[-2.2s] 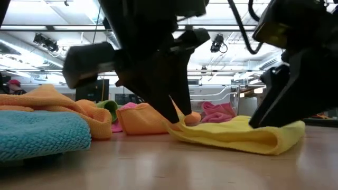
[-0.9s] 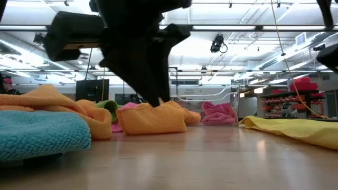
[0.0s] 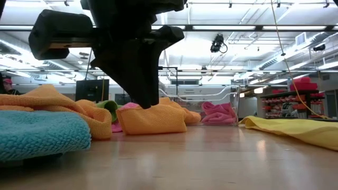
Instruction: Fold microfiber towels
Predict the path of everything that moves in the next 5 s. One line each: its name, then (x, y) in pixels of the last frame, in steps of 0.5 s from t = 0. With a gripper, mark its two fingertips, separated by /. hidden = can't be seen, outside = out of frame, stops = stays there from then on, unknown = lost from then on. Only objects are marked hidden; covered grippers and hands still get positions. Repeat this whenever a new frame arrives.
yellow microfiber towel: (304, 132) (320, 121) (325, 91) (328, 75) (324, 78) (299, 115) (282, 130) (278, 133) (280, 135) stops
robot's left gripper: (157, 105)/(150, 108) (159, 101)/(154, 103) (155, 93)/(149, 95) (154, 81)/(149, 83) (158, 79)/(153, 81) (161, 80)/(157, 81) (166, 81)/(163, 82) (173, 77)/(171, 77) (181, 72)/(180, 72) stops
robot's right gripper: outside outside outside outside (297, 14)/(296, 15) (246, 85)/(246, 85) (224, 86)/(224, 86) (231, 105)/(231, 105) (241, 118)/(240, 118) (251, 120)/(250, 120) (268, 132)/(260, 130)

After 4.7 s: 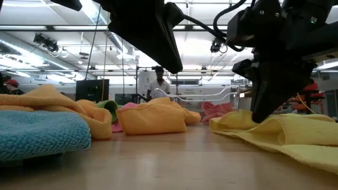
robot's left gripper: (181, 72)/(180, 72) (180, 72)/(179, 72) (180, 72)/(179, 72) (173, 76)/(172, 76) stops
robot's right gripper: (256, 122)/(255, 122) (272, 130)/(256, 127) (265, 112)/(253, 111) (218, 101)/(213, 102) (224, 117)/(221, 117) (225, 109)/(222, 110) (256, 112)/(251, 113) (264, 132)/(259, 132) (257, 113)/(254, 117) (272, 130)/(266, 134) (275, 132)/(274, 132)

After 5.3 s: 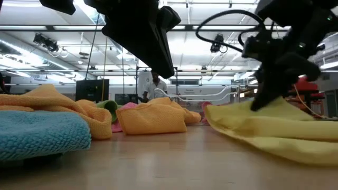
yellow microfiber towel: (274, 131) (252, 114) (262, 117) (271, 121) (277, 125) (278, 127) (279, 127) (282, 128) (284, 129) stops
robot's right gripper: (253, 111)/(253, 111) (239, 88)/(239, 87) (246, 95)/(246, 95) (267, 98)/(265, 97) (299, 137)/(286, 132) (272, 70)/(260, 75) (231, 96)/(226, 101) (249, 133)/(242, 133) (267, 89)/(257, 92) (285, 134)/(277, 134) (281, 98)/(271, 101)

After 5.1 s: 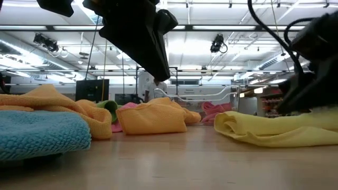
yellow microfiber towel: (284, 129) (284, 130) (284, 130) (284, 130) (283, 127) (273, 117) (261, 115) (276, 121) (288, 127) (288, 132) (288, 134)
robot's left gripper: (169, 80)/(167, 80) (169, 80)/(167, 80) (169, 79)/(168, 80) (169, 79)/(168, 80) (168, 80)/(167, 80) (165, 80)/(164, 80) (167, 79)/(166, 79) (172, 76)/(171, 77) (216, 61)/(215, 61) (270, 67)/(271, 68) (300, 116)/(302, 118)
robot's right gripper: (289, 110)/(277, 112) (295, 119)/(283, 120) (265, 104)/(258, 110) (274, 122)/(266, 134) (276, 134)/(271, 137) (255, 105)/(254, 105) (249, 107)/(248, 106) (250, 108)/(249, 106) (289, 118)/(286, 118) (302, 103)/(277, 104) outside/(319, 100)

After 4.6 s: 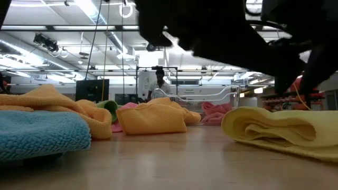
yellow microfiber towel: (288, 134) (288, 135) (292, 129) stops
robot's left gripper: (284, 70)/(286, 72) (311, 116)/(313, 118) outside (297, 49)/(300, 50) (290, 80)/(292, 81) (301, 73)/(307, 74) (330, 36)/outside outside outside (331, 117)/outside (333, 125)/(334, 126)
robot's right gripper: (303, 92)/(278, 94) outside/(331, 113) (333, 137)/(302, 123) (301, 102)/(279, 91) outside/(326, 108) outside/(334, 105) outside outside outside outside outside

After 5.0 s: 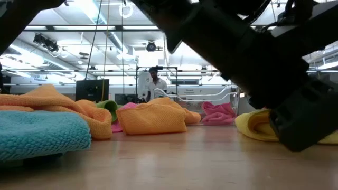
yellow microfiber towel: (293, 127) (292, 122) (290, 113) (289, 110) (291, 111) (292, 111) (298, 112) (308, 110) (317, 112) (316, 123) (314, 131)
robot's left gripper: (333, 125)/(334, 126) (326, 109)/(326, 109) (326, 86)/(327, 87) (325, 80)/(326, 81) (322, 81)/(324, 82) (320, 83)/(321, 83) outside outside outside outside (332, 92)/outside
robot's right gripper: outside outside outside (327, 126)/(314, 124) (333, 109)/(313, 112) outside/(320, 106) outside outside outside outside/(335, 113) outside

